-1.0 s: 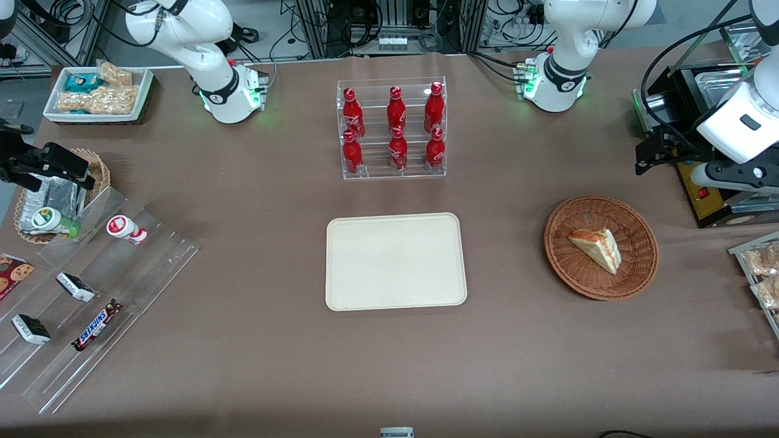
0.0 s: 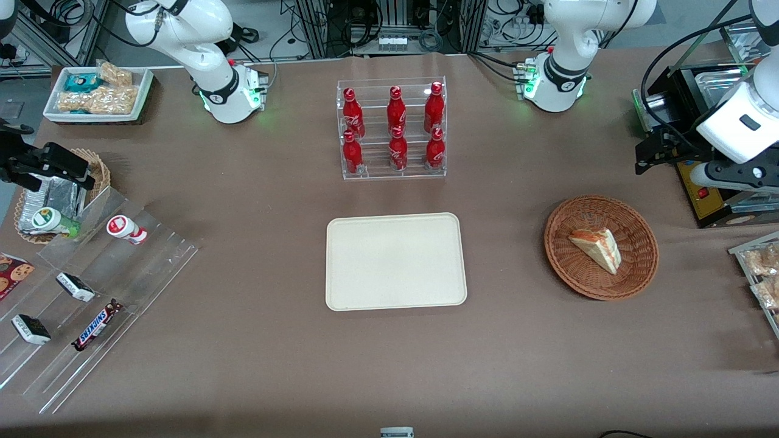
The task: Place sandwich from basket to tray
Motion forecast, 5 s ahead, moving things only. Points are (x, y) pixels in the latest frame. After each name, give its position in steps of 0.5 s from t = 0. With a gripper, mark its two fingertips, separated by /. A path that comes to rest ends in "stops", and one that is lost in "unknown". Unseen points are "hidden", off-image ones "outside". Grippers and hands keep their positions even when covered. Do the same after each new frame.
wrapped triangular sandwich: (598, 248) (598, 248) (598, 248) (598, 248) (597, 249) (597, 250) (578, 255) (497, 261) (431, 267) (400, 267) (394, 262)
gripper: (639, 170)/(691, 176) (634, 169)/(683, 173) (607, 210)/(647, 210) (592, 236)/(623, 222) (595, 251)/(615, 226) (599, 254)/(608, 235) (592, 256)/(596, 248) (501, 255)/(504, 252) (426, 268)/(430, 266) (393, 251)/(397, 251) (389, 252)/(404, 251)

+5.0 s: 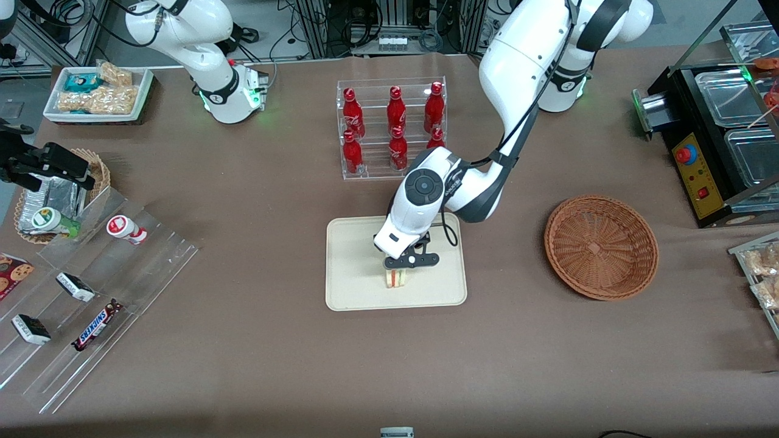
gripper: (389, 252)/(404, 251) (381, 244)/(417, 241) (444, 245)/(482, 236) (534, 251)/(574, 240) (595, 207)/(639, 201) (605, 194)/(651, 188) (622, 196)/(667, 189) (630, 197)/(675, 189) stops

